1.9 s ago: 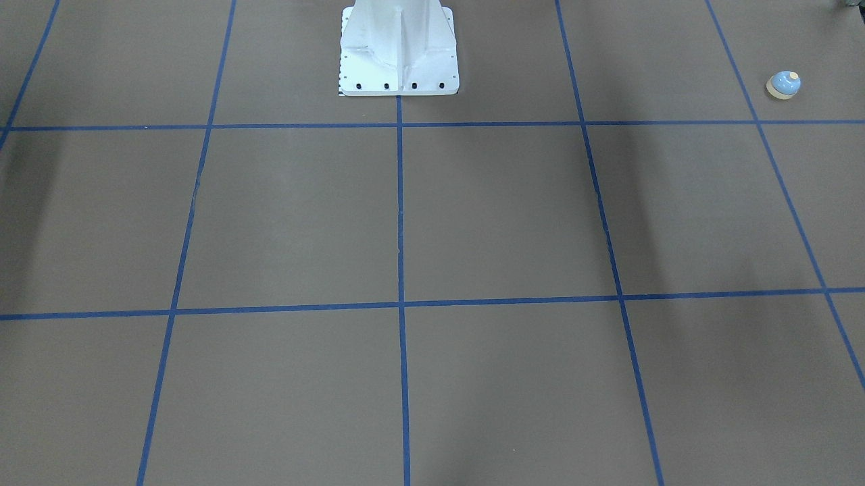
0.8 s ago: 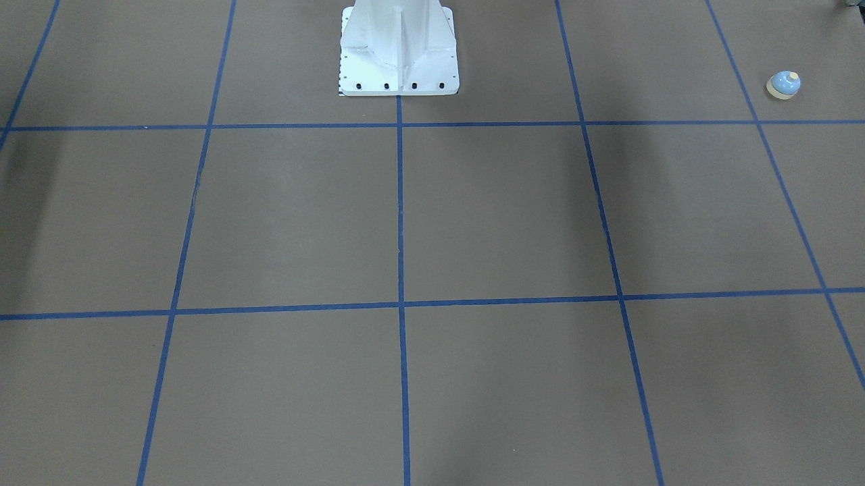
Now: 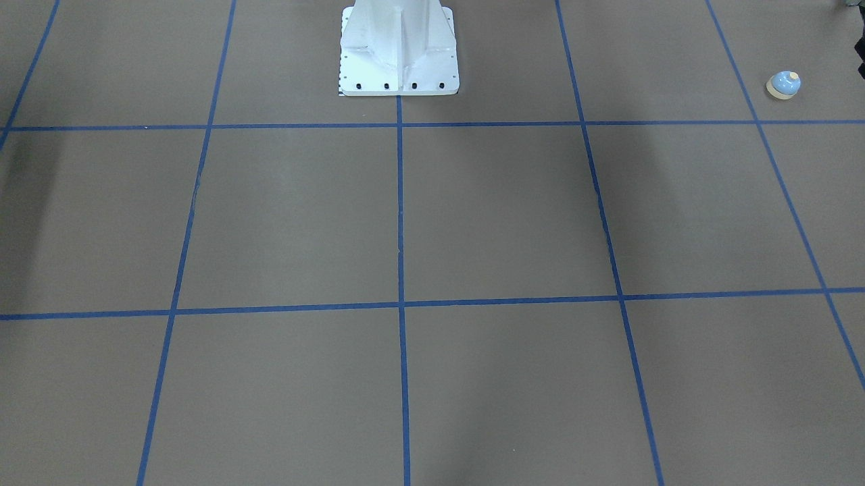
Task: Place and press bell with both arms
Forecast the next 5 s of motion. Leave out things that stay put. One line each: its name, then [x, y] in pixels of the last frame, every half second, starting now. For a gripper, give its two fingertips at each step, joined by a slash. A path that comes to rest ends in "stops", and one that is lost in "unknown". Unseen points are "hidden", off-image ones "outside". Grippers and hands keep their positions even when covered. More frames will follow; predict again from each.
robot's left gripper: outside outside/[816, 69] [787, 49]/[741, 85] [720, 42]/[692, 85] [700, 27]/[696, 70] [706, 9]/[713, 49] [702, 18]/[712, 52] [727, 35]/[737, 68] [756, 40]/[767, 71] [776, 51]/[786, 82] [781, 54]/[790, 86]

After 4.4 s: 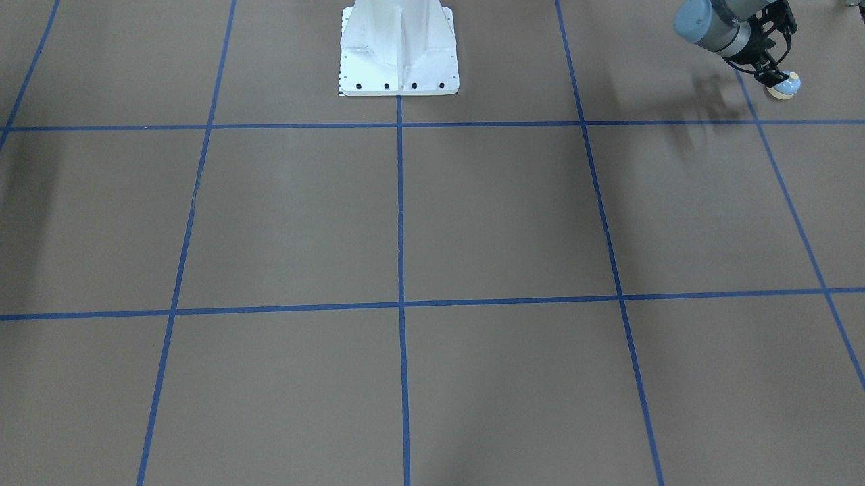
small blue bell: [783, 85] [783, 85] [783, 85] [783, 85] [783, 85] [784, 85] [787, 85] [790, 87] [799, 88] [808, 90] [817, 93]
robot's left gripper: [775, 50]/[785, 81] [781, 54]/[790, 85] [785, 55]/[793, 87] [788, 57]/[795, 89] [792, 61]/[798, 94] [791, 72]/[797, 104] [784, 76]/[790, 108] [785, 77]/[791, 108] [798, 79]/[803, 101] [816, 63]/[820, 87] [820, 70]/[820, 97]

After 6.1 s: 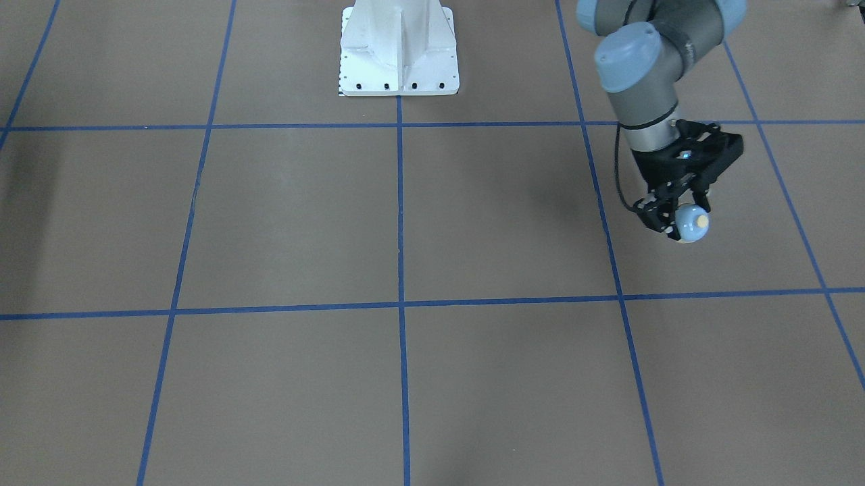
small blue bell: [691, 224] [593, 255] [503, 283] [467, 286] [431, 289] [401, 292] [405, 294] [409, 297] [404, 293] stops
robot's left gripper: [705, 212]/[680, 237] [591, 260]/[557, 274] [509, 279]/[472, 279] [453, 270]/[417, 265] [428, 285]/[394, 280] [418, 295]/[383, 291] [425, 300]/[392, 297] [425, 299]/[392, 295] [419, 293]/[385, 290] [420, 288]/[375, 283] [414, 292]/[363, 283]

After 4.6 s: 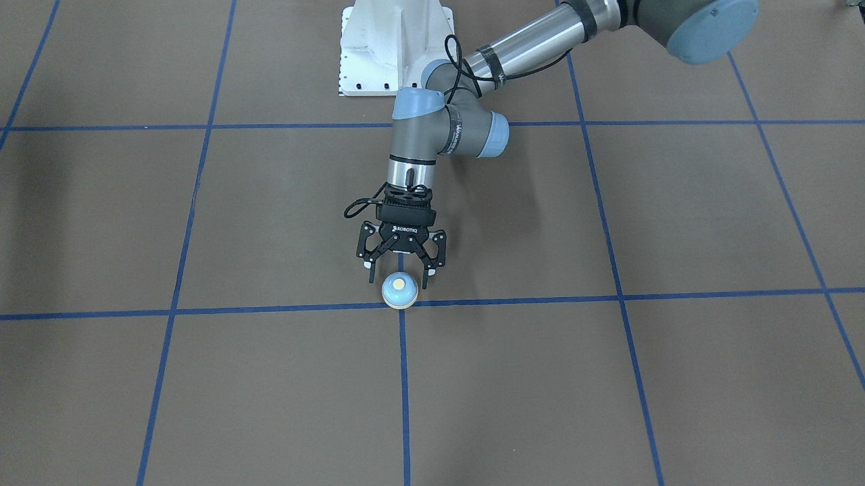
robot's left gripper: [420, 288]/[374, 282] [413, 294]/[362, 285] [439, 323]/[383, 312] [490, 332]/[433, 321] [599, 306]/[539, 294] [711, 286]/[650, 271] [802, 268]/[739, 252] [817, 264]/[754, 248] stops
robot's right gripper: outside outside outside [127, 249]/[108, 252] [275, 248]/[275, 248] [360, 269]/[360, 269] [399, 291]/[399, 291] [409, 297]/[409, 297] [408, 294]/[408, 294] stops

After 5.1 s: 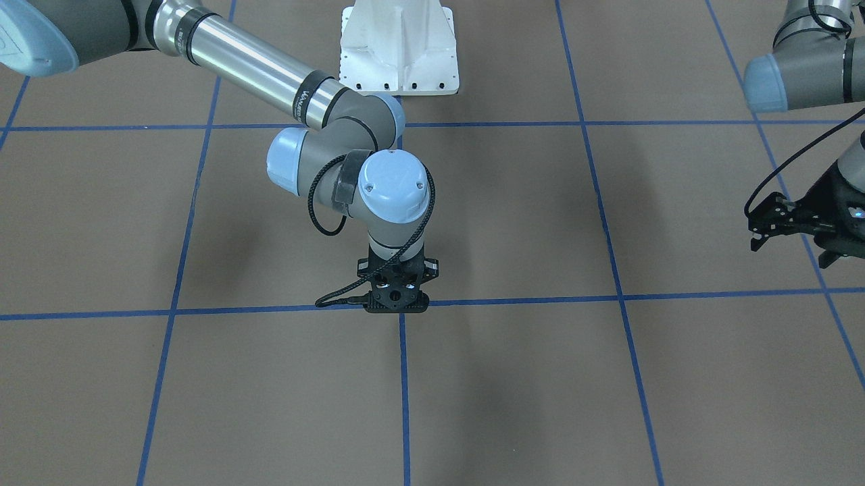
robot's left gripper: [817, 264]/[754, 248] [817, 264]/[754, 248] [824, 263]/[761, 247] outside/[830, 227] outside outside outside outside outside stops
robot's right gripper: [402, 292]/[402, 292] [405, 293]/[405, 293] [384, 285]/[375, 285] [261, 257]/[203, 262] [82, 237]/[17, 250] outside outside outside outside stops

